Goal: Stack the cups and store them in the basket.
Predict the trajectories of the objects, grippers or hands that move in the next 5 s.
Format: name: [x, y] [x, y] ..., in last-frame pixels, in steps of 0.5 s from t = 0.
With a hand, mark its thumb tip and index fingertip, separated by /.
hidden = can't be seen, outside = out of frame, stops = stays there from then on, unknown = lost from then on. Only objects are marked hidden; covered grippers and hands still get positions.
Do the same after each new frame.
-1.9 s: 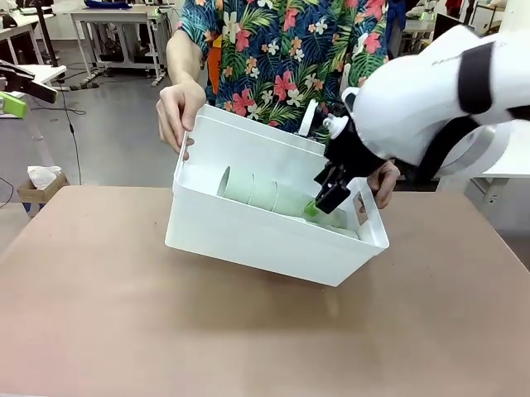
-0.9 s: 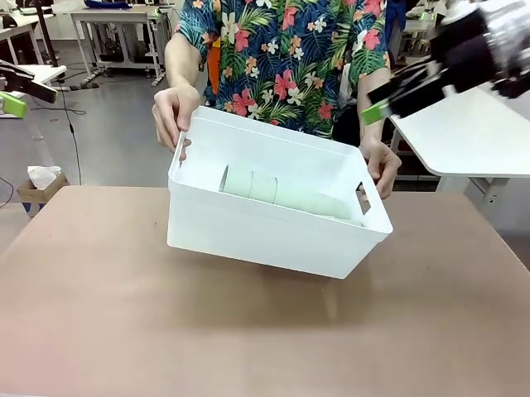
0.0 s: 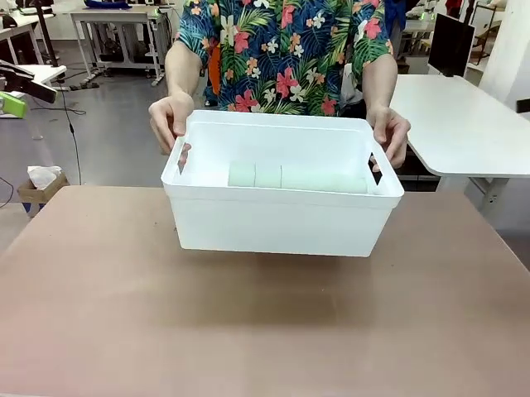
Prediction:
white plastic basket: [281, 184] [282, 179] [282, 177] [281, 172] [280, 155] [282, 130] [302, 111] [328, 98] [374, 85] [416, 71] [431, 65]
stack of pale green cups: [296, 182] [297, 179] [297, 177] [296, 171] [294, 160] hidden hidden hidden hidden hidden hidden
hand on the left: [180, 132]/[174, 150] [183, 129]/[177, 146] [184, 127]/[178, 144] [183, 121]/[178, 137] [186, 104]/[181, 117] [199, 86]/[195, 96] [230, 80]/[231, 91] [278, 78]/[280, 88] [353, 70]/[353, 79] [420, 62]/[418, 70] [445, 55]/[442, 63]
hand on the right: [380, 140]/[387, 160] [380, 137]/[387, 157] [380, 135]/[386, 155] [379, 130]/[385, 149] [373, 114]/[380, 130] [357, 92]/[366, 104] [354, 72]/[365, 80] [365, 60]/[375, 66] [392, 48]/[404, 51] [415, 37]/[428, 38] [412, 33]/[424, 34]

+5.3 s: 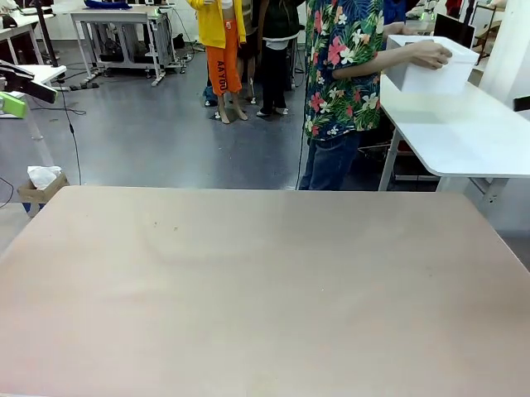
white plastic basket: [431, 65] [445, 71] [453, 85] [460, 96] stops
hand on the left: [451, 55]/[447, 63] [467, 60]/[463, 68] [477, 76]/[474, 83] [479, 91]/[476, 99] [450, 109]/[446, 116] [421, 126]/[416, 133] [378, 139]/[373, 146] [341, 148]/[336, 154] [337, 144]/[333, 151] [334, 144]/[330, 150] [341, 149]/[336, 155]
hand on the right: [404, 34]/[417, 35] [418, 43]/[431, 43] [428, 56]/[439, 57] [436, 66]/[446, 69] outside outside outside outside outside outside outside

